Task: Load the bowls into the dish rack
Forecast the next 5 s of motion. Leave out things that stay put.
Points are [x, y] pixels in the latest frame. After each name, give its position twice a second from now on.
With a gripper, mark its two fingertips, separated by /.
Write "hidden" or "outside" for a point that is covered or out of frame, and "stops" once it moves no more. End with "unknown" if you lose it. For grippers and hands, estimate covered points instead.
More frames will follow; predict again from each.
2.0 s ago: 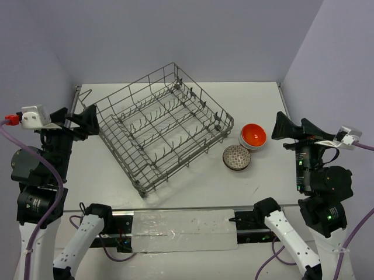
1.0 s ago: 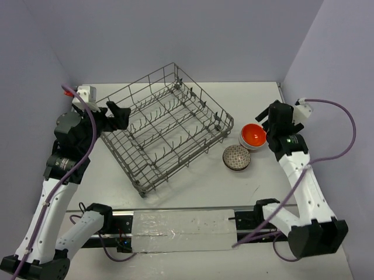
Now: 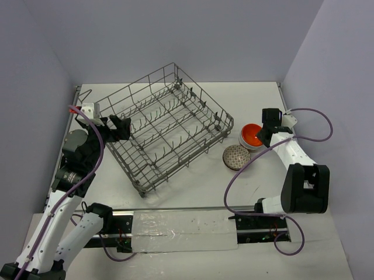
robot's right gripper: [263, 137]/[270, 144] [265, 139]/[268, 143] [265, 137]/[268, 139] [266, 137]/[267, 137] [264, 137]/[265, 137] [263, 136]/[266, 137] [262, 134]/[265, 136] [261, 134]/[264, 135] [263, 134]/[263, 134] [266, 130]/[266, 130] [266, 131]/[267, 131]

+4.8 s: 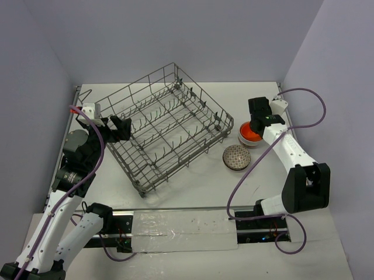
orange bowl: [252, 132] [252, 132] [252, 131] [252, 131] [252, 130] [253, 130] [253, 129] [255, 125] [256, 122] [256, 120] [257, 118]
robot's left gripper: [109, 118]/[130, 119] [109, 118]/[130, 119] [109, 118]/[130, 119] [109, 118]/[130, 119] [109, 118]/[131, 119] [129, 110]/[148, 111] [172, 108]/[190, 108] [205, 105]/[224, 107] [227, 109]/[244, 112] [237, 109]/[251, 113] [245, 112]/[251, 115]
robot's right gripper: [266, 131]/[267, 131] [266, 131]/[268, 132] [264, 133]/[268, 135] [265, 136]/[266, 136] [266, 133]/[266, 133] [267, 130]/[267, 130] [268, 132]/[268, 132] [270, 129]/[270, 129] [271, 127]/[271, 127] stops

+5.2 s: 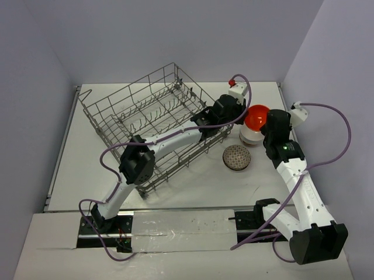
orange bowl: [257, 118] [252, 112] [228, 104] [197, 105] [180, 117] [180, 120] [167, 124] [166, 125] [171, 125] [173, 125] [174, 123]
robot's left gripper: [247, 112]/[249, 112] [245, 107]/[245, 107] [218, 93]/[218, 93] [185, 99]/[185, 99] [169, 107]/[169, 107] [171, 109]/[171, 109] [164, 115]/[164, 115] [156, 114]/[156, 114] [162, 115]/[162, 115] stops
robot's right gripper: [271, 125]/[271, 125] [263, 117]/[272, 123] [253, 101]/[268, 108] [232, 105]/[246, 107] [206, 113]/[218, 110] [190, 114]/[199, 110] [200, 113]/[211, 110] [204, 120]/[212, 116] [188, 125]/[195, 120] [182, 120]/[189, 117] [183, 119]/[185, 118]

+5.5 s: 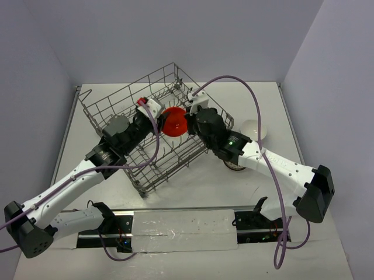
orange bowl: [175, 122] [184, 116] [186, 106] [187, 107] [185, 109] [186, 110] [187, 112] [186, 112] [183, 112] [180, 111] [177, 109]
robot's left gripper: [162, 105]/[170, 111] [156, 103]/[169, 100] [172, 106]/[175, 97] [180, 107]/[182, 98] [180, 104]/[181, 97] [182, 103]/[183, 99] [184, 102]/[184, 101] [183, 108]/[184, 100] [178, 107]/[179, 99] [175, 105]/[175, 99] [172, 100]/[172, 98]
robot's right gripper: [188, 115]/[188, 115] [199, 113]/[199, 113] [202, 106]/[202, 106] [201, 107]/[201, 107] [200, 109]/[200, 109] [199, 111]/[199, 111] [199, 112]/[199, 112] [198, 113]/[198, 113] [195, 112]/[195, 112] [192, 110]/[192, 110] [188, 108]/[188, 108]

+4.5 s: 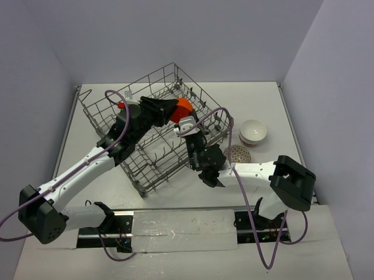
orange bowl: [181, 111] [177, 109] [173, 108] [158, 95] [148, 97] [149, 113] [157, 133] [157, 136] stops
robot's left gripper: [175, 105]/[176, 99] [172, 100]/[172, 98] [170, 99]/[170, 98] [155, 88]/[154, 87] [146, 90]/[146, 90] [153, 115]/[153, 114] [158, 128]/[158, 127] [158, 130]/[158, 130] stops
robot's right gripper: [192, 110]/[192, 110] [188, 109]/[188, 109] [184, 111]/[186, 110] [184, 115]/[196, 112] [203, 109]/[226, 105] [208, 121]/[230, 115] [208, 121]/[230, 115] [207, 121]/[229, 115] [207, 123]/[228, 116] [200, 126]/[221, 118] [198, 128]/[218, 119]

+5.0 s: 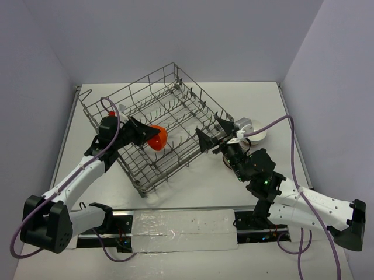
orange bowl: [155, 138] [156, 137] [155, 139] [155, 139] [155, 141] [154, 144] [153, 148] stops
robot's left gripper: [159, 131]/[159, 130] [158, 131]/[159, 131] [158, 133]/[158, 133] [160, 131]/[160, 131] [157, 136]/[158, 134] [152, 141]/[154, 138] [144, 147]/[153, 133] [137, 117]/[151, 105] [134, 108]/[153, 106] [135, 112]/[154, 114] [137, 111]/[156, 114]
robot's right gripper: [198, 128]/[218, 119] [199, 128]/[220, 119] [204, 128]/[224, 118] [205, 127]/[226, 118] [205, 127]/[227, 117] [205, 127]/[227, 117] [205, 127]/[227, 117] [233, 104]/[255, 108] [254, 118]/[269, 131] [245, 145]/[255, 153] [247, 153]/[250, 155]

